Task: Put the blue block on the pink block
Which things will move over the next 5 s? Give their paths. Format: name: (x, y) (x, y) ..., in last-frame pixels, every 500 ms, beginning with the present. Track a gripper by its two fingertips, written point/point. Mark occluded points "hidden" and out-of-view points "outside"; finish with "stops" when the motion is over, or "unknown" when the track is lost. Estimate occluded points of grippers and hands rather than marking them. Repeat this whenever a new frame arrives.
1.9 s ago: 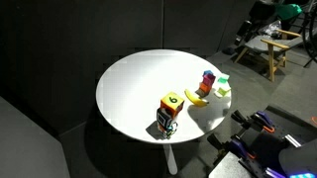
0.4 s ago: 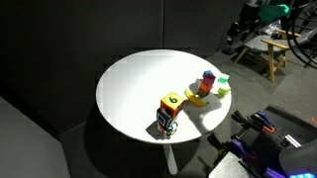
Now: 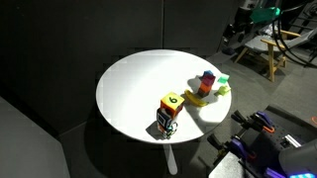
gripper: (239, 42)/(226, 46) (235, 45)/(223, 49) (232, 48)/(222, 53) (232, 48)/(222, 53) (231, 52)/(222, 56) (229, 57)/(219, 62) (225, 61)/(215, 64) (220, 60)/(211, 63) (216, 63)/(207, 67) (216, 67)/(208, 70) (216, 69)/(207, 72)

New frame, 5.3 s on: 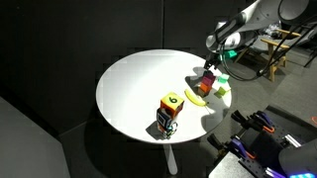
blue block: (208, 75) (208, 75) (208, 75) (208, 75) (208, 75) (209, 73) (212, 70) (216, 67) (217, 64) (216, 65) (215, 67)
gripper: (215, 70)/(207, 73) (214, 71)/(206, 74) (213, 72)/(205, 75) (212, 73)/(206, 76) (212, 74)/(207, 77) (214, 71)/(209, 74) (216, 68)/(212, 71) (220, 64)/(216, 68) (222, 61)/(218, 65) (222, 62)/(217, 66) (221, 65)/(217, 69)

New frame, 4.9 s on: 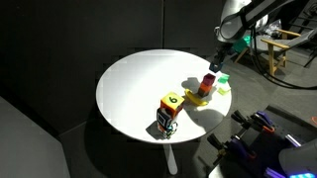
blue block: (215, 67) (215, 67) (213, 68) (212, 71) stops
gripper: (221, 64)/(217, 69) (220, 65)/(216, 69) (219, 65)/(215, 70) (218, 67)/(214, 72) (217, 69)/(214, 74) (218, 70)/(214, 76) (219, 68)/(214, 76) (222, 65)/(216, 73) (224, 63)/(218, 70) (231, 64)/(224, 72) (233, 66)/(225, 73)

